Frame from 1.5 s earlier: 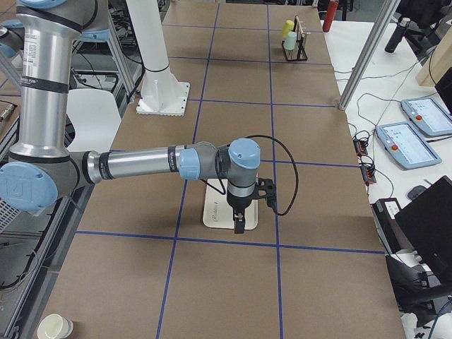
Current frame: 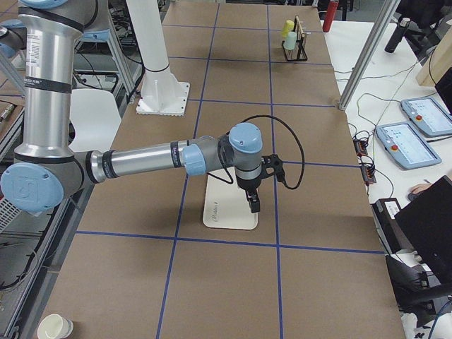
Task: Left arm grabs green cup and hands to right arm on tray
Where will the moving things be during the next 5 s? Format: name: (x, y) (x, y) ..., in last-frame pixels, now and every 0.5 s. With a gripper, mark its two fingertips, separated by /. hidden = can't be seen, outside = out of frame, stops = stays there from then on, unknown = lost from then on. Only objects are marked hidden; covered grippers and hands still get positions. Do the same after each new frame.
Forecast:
pale green cup: (290, 41) (290, 41) (290, 41) (290, 41) (290, 41) (290, 41) (290, 41) (290, 41) (290, 37) (292, 29) (290, 26)
robot's left gripper: outside outside outside/(273, 5) (283, 17)/(280, 23) (286, 27)/(284, 33) (288, 35)/(286, 42) (291, 38)/(289, 45) (291, 40)/(290, 45) (292, 37)/(291, 43) (293, 28)/(292, 33) (290, 19)/(289, 24)
robot's right gripper: (247, 188)/(253, 210) (253, 177)/(262, 197) (254, 173)/(263, 193) stops

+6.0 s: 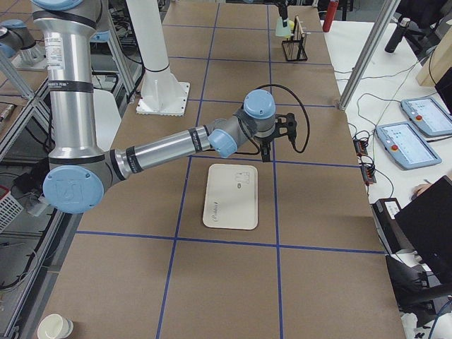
pale green cup: (282, 28) (270, 29) (258, 31) (246, 33) (240, 29) (233, 25) (228, 22) (226, 22) (224, 25) (222, 28) (221, 30)
robot's left gripper: (279, 28)/(281, 30) (268, 33)/(272, 32) (258, 36)/(262, 32) (246, 36)/(250, 29) (235, 31)/(240, 21) (231, 29)/(236, 19) (229, 25)/(234, 14) (225, 27)/(231, 15) (220, 30)/(225, 19) (220, 34)/(225, 23) (223, 37)/(228, 26)
robot's right gripper: (266, 127)/(267, 149) (271, 104)/(268, 126) (267, 80)/(265, 103) (253, 58)/(253, 81) (239, 38)/(239, 60) (232, 23)/(231, 45) (224, 18)/(223, 39) stops

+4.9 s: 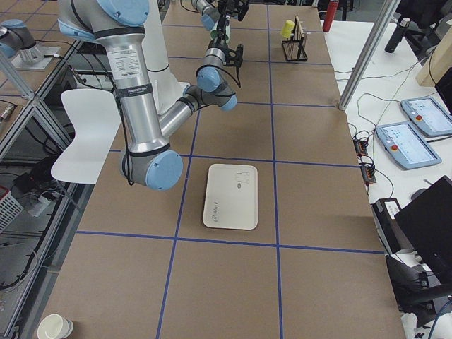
pale green cup: (221, 30) (221, 30) (221, 31) (220, 32) (221, 32) (226, 33) (235, 44) (246, 58) (252, 84) (254, 122) (255, 160)
robot's left gripper: (222, 36)/(228, 26) (224, 38)/(229, 28) (223, 39)/(228, 28) (222, 39)/(227, 28) (221, 39)/(227, 28) (224, 38)/(231, 23) (229, 36)/(235, 20) (238, 38)/(245, 25) (251, 41)/(257, 32) (254, 37)/(258, 34) (253, 26)/(254, 30)
robot's right gripper: (225, 20)/(224, 40) (225, 20)/(224, 40) (227, 18)/(226, 38) (228, 19)/(227, 36) (229, 23)/(228, 33) (229, 29)/(229, 31) (232, 38)/(232, 39) (244, 54)/(244, 55) (262, 76)/(262, 77) (268, 108)/(268, 109) (258, 152)/(258, 153)

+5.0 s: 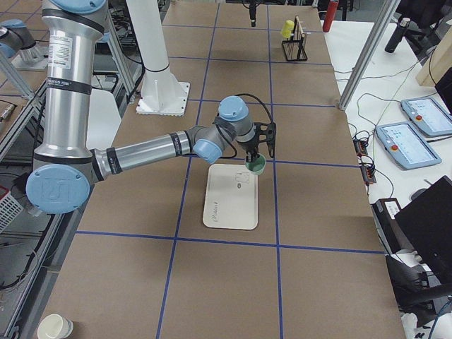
pale green cup: (256, 164) (244, 175) (232, 185) (231, 188) (232, 189) (232, 189) (232, 189) hidden hidden hidden hidden
robot's left gripper: (254, 25)/(253, 29) (252, 9)/(248, 15) outside/(243, 2) outside outside outside outside outside outside stops
robot's right gripper: (257, 155)/(257, 155) (247, 172)/(247, 173) (233, 178)/(233, 179) (231, 182)/(231, 183) (237, 173)/(237, 183) (242, 166)/(243, 184) (241, 182)/(245, 203) (226, 207)/(232, 232) (220, 215)/(223, 240) stops

